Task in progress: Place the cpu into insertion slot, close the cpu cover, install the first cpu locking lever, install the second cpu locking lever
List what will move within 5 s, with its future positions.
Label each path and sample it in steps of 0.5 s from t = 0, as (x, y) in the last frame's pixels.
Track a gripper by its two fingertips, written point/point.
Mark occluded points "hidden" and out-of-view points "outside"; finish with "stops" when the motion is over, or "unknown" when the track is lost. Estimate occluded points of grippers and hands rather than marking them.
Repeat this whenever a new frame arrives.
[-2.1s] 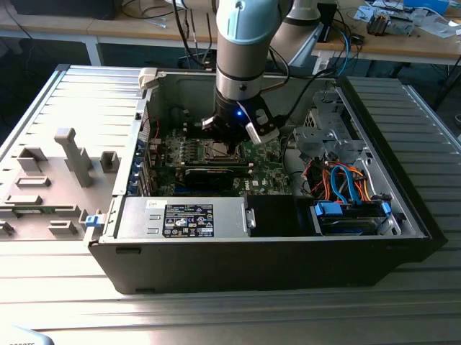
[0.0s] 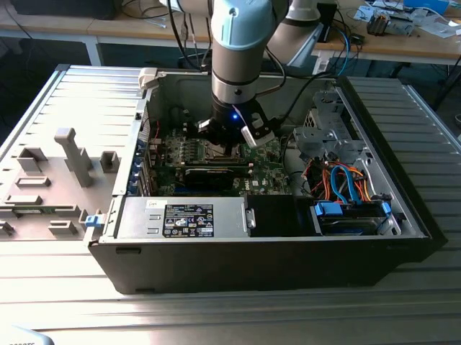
gripper: (229, 157)/(229, 157) (227, 158)/(226, 158) (230, 158)/(229, 158) (241, 160)/(240, 161) (233, 161)/(232, 161) (229, 162)/(228, 162) (224, 162)/(223, 162) (222, 162)/(222, 162) (213, 161)/(213, 161) (209, 165)/(209, 165) (205, 160)/(204, 161)

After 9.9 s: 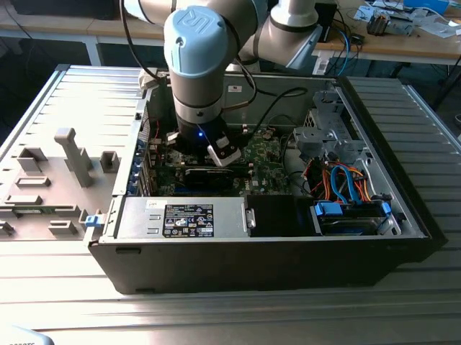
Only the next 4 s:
gripper: (203, 166)/(202, 166) (204, 163)/(203, 163) (207, 163)/(206, 163) (212, 163)/(212, 163) (219, 162)/(218, 162) (221, 159)/(221, 160) (225, 157)/(224, 157) (226, 154)/(225, 154) (226, 150)/(225, 150)

